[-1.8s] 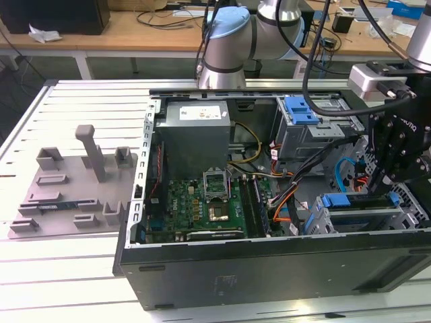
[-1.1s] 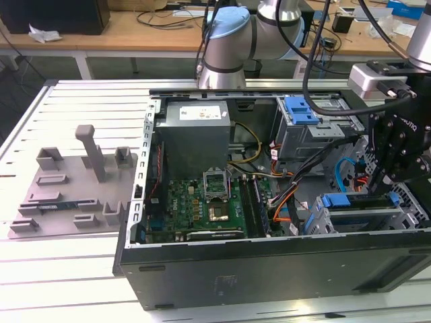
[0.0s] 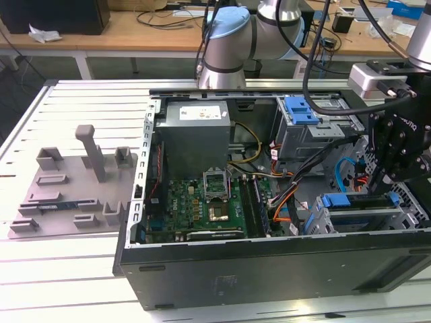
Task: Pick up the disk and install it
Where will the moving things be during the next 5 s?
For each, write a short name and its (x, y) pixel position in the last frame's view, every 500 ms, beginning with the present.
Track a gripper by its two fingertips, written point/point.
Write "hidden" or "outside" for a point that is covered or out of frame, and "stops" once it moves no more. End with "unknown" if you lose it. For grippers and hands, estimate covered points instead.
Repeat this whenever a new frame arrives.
gripper: (376, 185)/(378, 189) (375, 185)/(378, 189) (375, 186)/(377, 190) (374, 187)/(377, 191) (374, 188)/(376, 191) (373, 188)/(376, 192) (373, 189)/(375, 192) (372, 190)/(375, 193) (372, 191)/(374, 194) (371, 183)/(381, 194) (371, 162)/(398, 194)

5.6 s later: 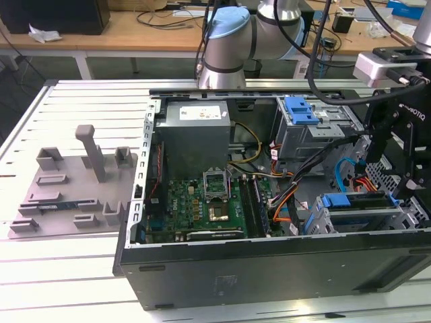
gripper: (371, 162)/(398, 194) (371, 162)/(398, 194) (371, 162)/(398, 193) (370, 160)/(398, 189) (370, 157)/(396, 180) (371, 160)/(392, 175) (369, 158)/(390, 172) (368, 158)/(387, 170) (367, 162)/(380, 171) (362, 163)/(375, 171) (361, 161)/(373, 169)

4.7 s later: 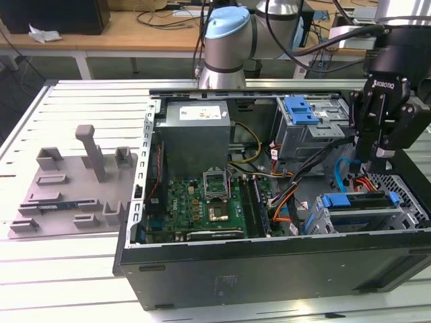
gripper: (360, 162)/(373, 171) (363, 160)/(376, 169) (366, 159)/(379, 168) (360, 159)/(373, 167) (355, 161)/(367, 169) (354, 161)/(366, 169) (353, 162)/(365, 170) (353, 163)/(365, 171) (353, 163)/(365, 171) (358, 163)/(370, 171) (358, 162)/(370, 171)

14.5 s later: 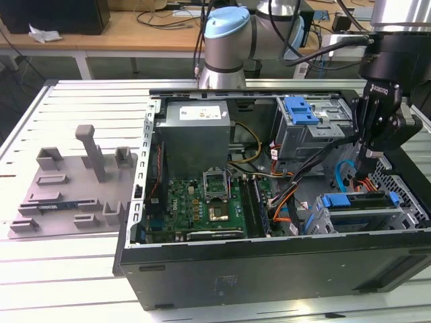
gripper: (364, 170)/(364, 170) (365, 171)/(365, 171) (366, 175)/(366, 175) (369, 180)/(369, 180) (370, 183)/(370, 184) (372, 187)/(372, 187) stops

